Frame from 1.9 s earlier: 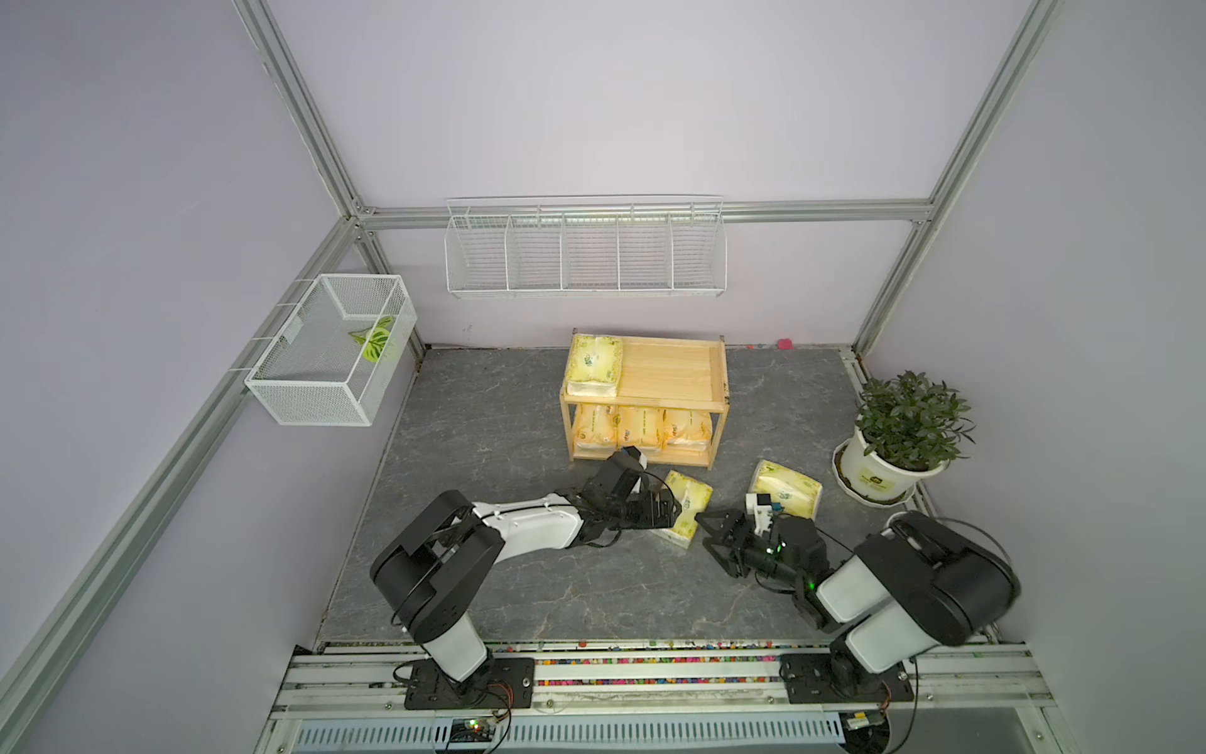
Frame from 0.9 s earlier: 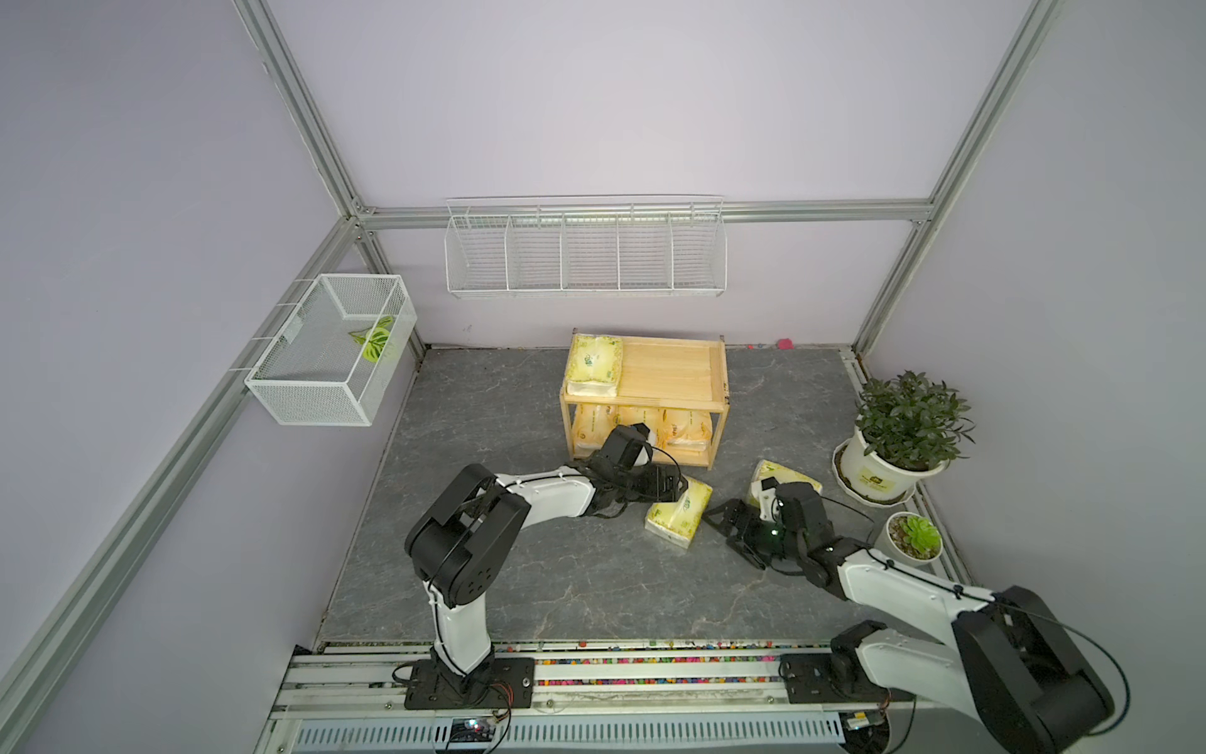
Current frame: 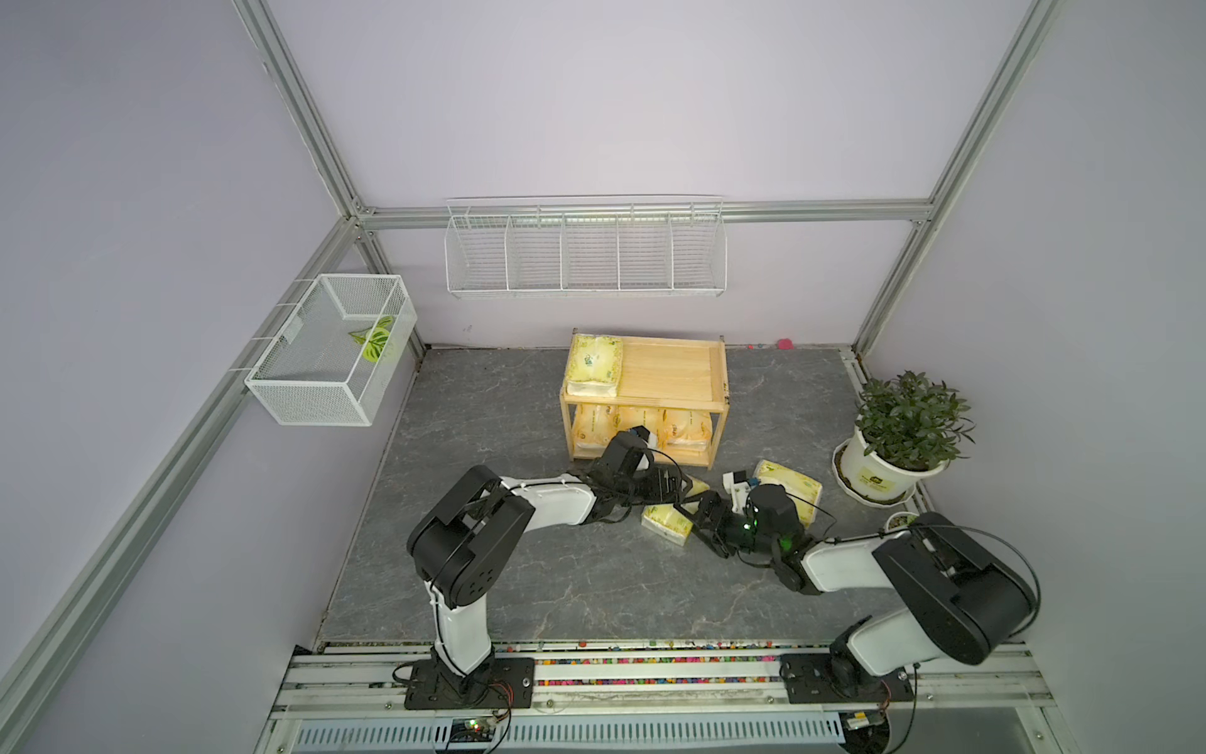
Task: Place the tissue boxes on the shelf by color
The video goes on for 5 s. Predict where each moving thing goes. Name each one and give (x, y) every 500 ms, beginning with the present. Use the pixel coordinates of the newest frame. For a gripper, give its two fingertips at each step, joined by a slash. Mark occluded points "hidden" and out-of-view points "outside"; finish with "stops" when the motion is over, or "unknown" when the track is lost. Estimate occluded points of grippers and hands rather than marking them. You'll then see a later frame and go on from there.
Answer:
yellow tissue pack: (676, 511) (671, 507) (671, 507) (675, 516) (686, 511) (682, 450) (670, 372) (661, 359) (654, 363) (647, 366) (644, 365)
left gripper: (692, 483)/(684, 500) (692, 481)/(684, 498) (693, 485)/(686, 502) (692, 488)/(684, 505) (660, 404)/(655, 430) (587, 339)/(591, 367) (565, 325)/(572, 353) (563, 324)/(570, 352) (563, 324)/(570, 351) (565, 323)/(571, 349) (571, 318)/(579, 345)
right gripper: (680, 501)/(692, 528) (678, 501)/(686, 530) (677, 506)/(684, 531) (680, 519)/(690, 538) (689, 518)/(705, 535) (686, 459)/(704, 473) (675, 380)/(692, 393) (670, 359)/(690, 374) (666, 353)/(690, 369) (659, 350)/(686, 366) (642, 354)/(671, 369)

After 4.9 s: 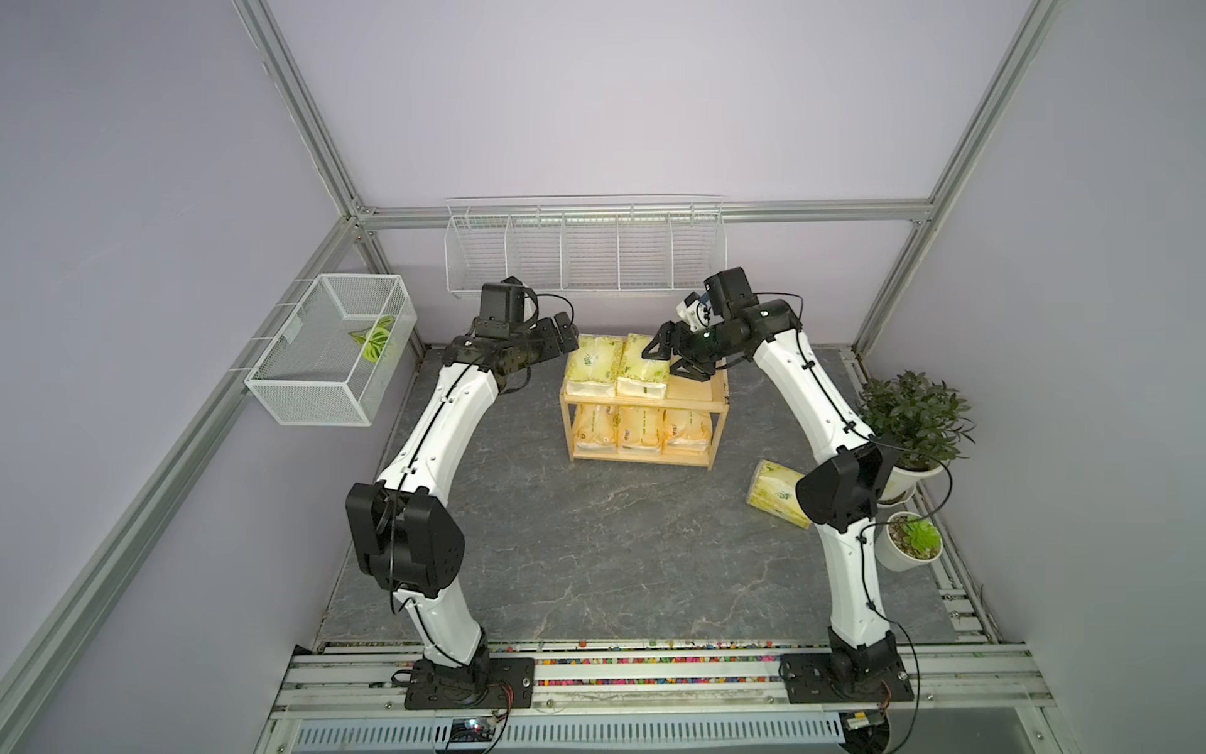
yellow tissue pack: (784, 492) (784, 492) (784, 492) (784, 492) (784, 492) (784, 492) (784, 492) (778, 504) (762, 533) (741, 554) (742, 554)
left gripper: (571, 319)/(579, 345) (573, 318)/(579, 344) (575, 317)/(580, 343) (576, 312)/(582, 340) (601, 358)/(602, 388) (627, 406)/(623, 438) (631, 409)/(627, 439) (639, 415)/(633, 445) (648, 434)/(640, 463) (656, 482)/(649, 511) (702, 529)/(697, 558)
right gripper: (643, 354)/(671, 369) (639, 352)/(670, 367) (635, 349)/(669, 364) (701, 335)/(725, 348) (743, 385)/(769, 399) (771, 439)/(800, 452) (765, 435)/(793, 449) (769, 464)/(797, 483) (759, 491)/(788, 515) (737, 502)/(769, 525) (757, 509)/(789, 525)

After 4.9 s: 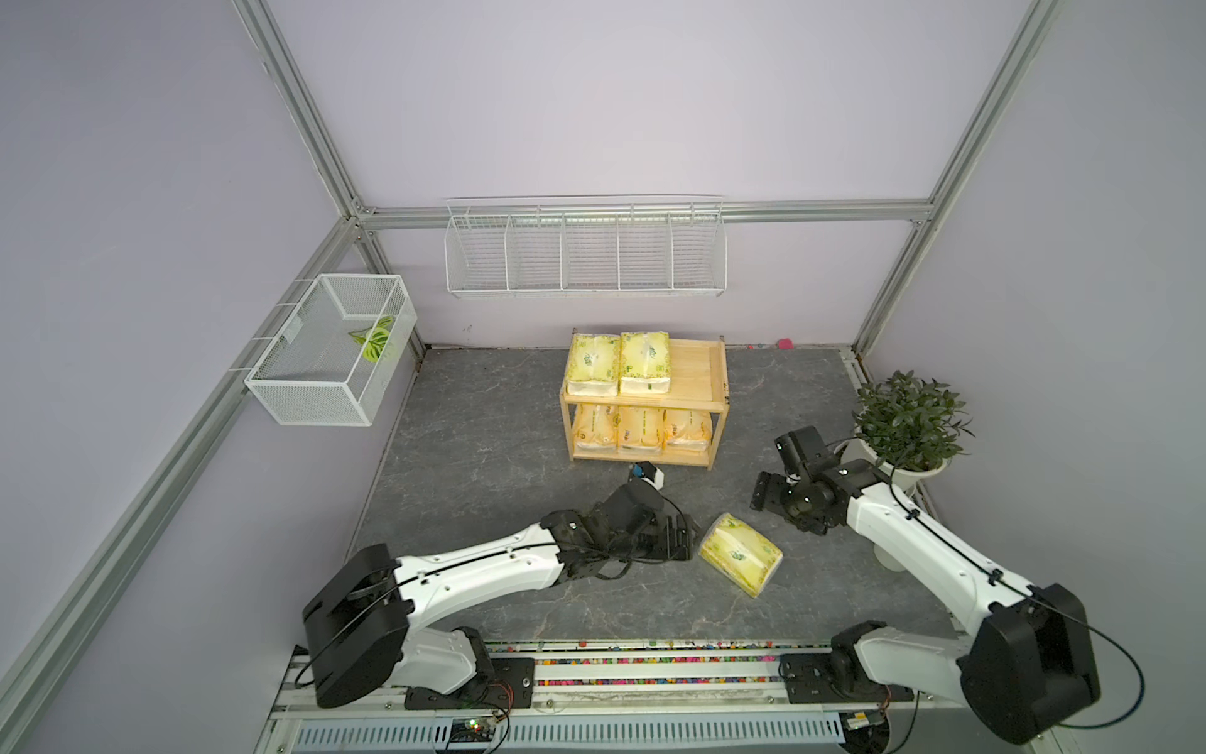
yellow tissue pack: (741, 554) (747, 556) (744, 556) (721, 558) (720, 556) (720, 556) (712, 554) (712, 552) (712, 537) (730, 440) (728, 382)
left gripper: (693, 526)/(690, 556) (734, 539)/(726, 564) (751, 535)/(742, 557) (733, 501)/(725, 522) (705, 495)/(697, 516) (716, 519)/(705, 535) (726, 522)/(714, 539) (727, 524)/(716, 541) (703, 458)/(695, 481) (602, 380)/(605, 409) (559, 349)/(567, 381)
right gripper: (754, 505)/(786, 520) (770, 527)/(802, 542) (771, 543)/(802, 558) (750, 555)/(780, 572) (728, 544)/(761, 569) (720, 551)/(749, 579) (705, 547)/(733, 575) (710, 550)/(735, 573) (718, 545)/(739, 564) (735, 449)/(758, 468) (733, 389)/(755, 406)

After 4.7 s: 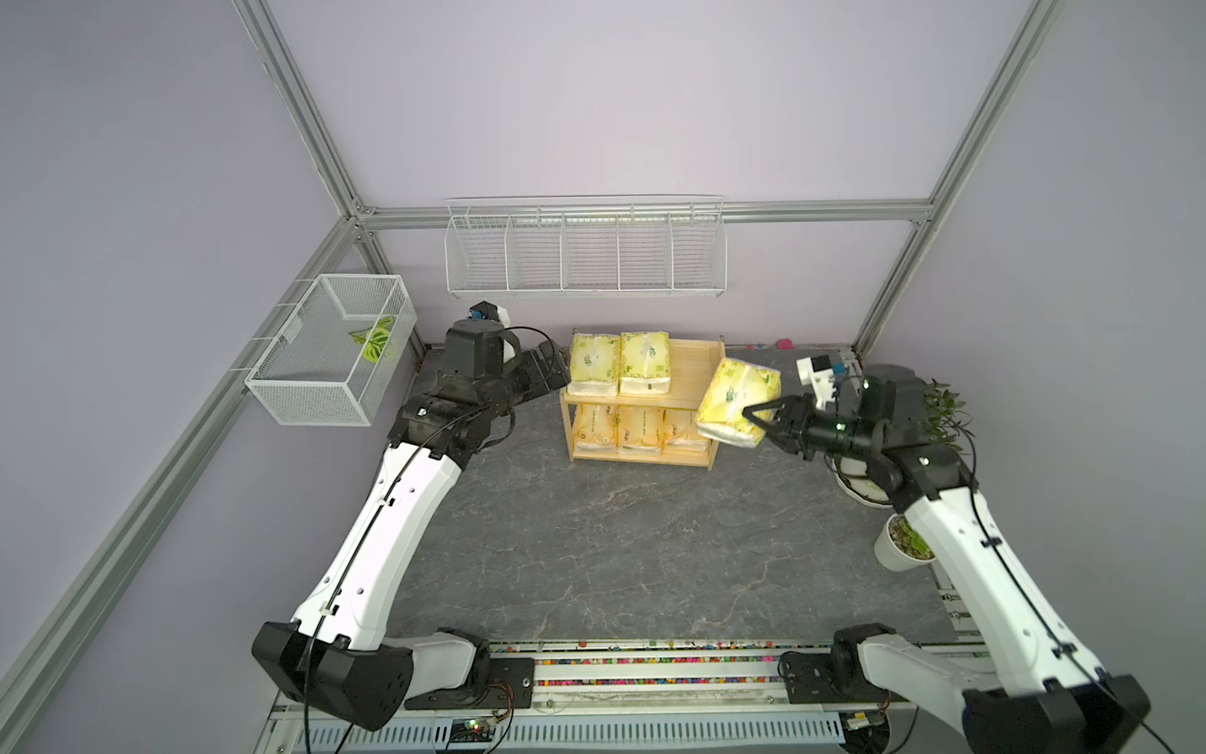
yellow tissue pack: (737, 402) (721, 370) (707, 357) (699, 368) stops
left gripper: (562, 349)/(569, 381) (558, 350)/(566, 382) (555, 351)/(563, 383) (554, 351)/(562, 383) (554, 351)/(562, 383) (554, 351)/(562, 383) (554, 351)/(562, 383) (551, 348)/(557, 381) (524, 385)/(511, 402) (509, 428)/(465, 436) (509, 450)/(444, 461)
right gripper: (742, 411)/(765, 430) (727, 374)/(749, 391) (712, 359)/(734, 373) (702, 363)/(728, 377) (703, 354)/(728, 366) (693, 352)/(714, 359) (677, 357)/(699, 365) (733, 339)/(750, 352) (769, 392)/(780, 381) (782, 451)/(791, 423) (779, 477)/(785, 452)

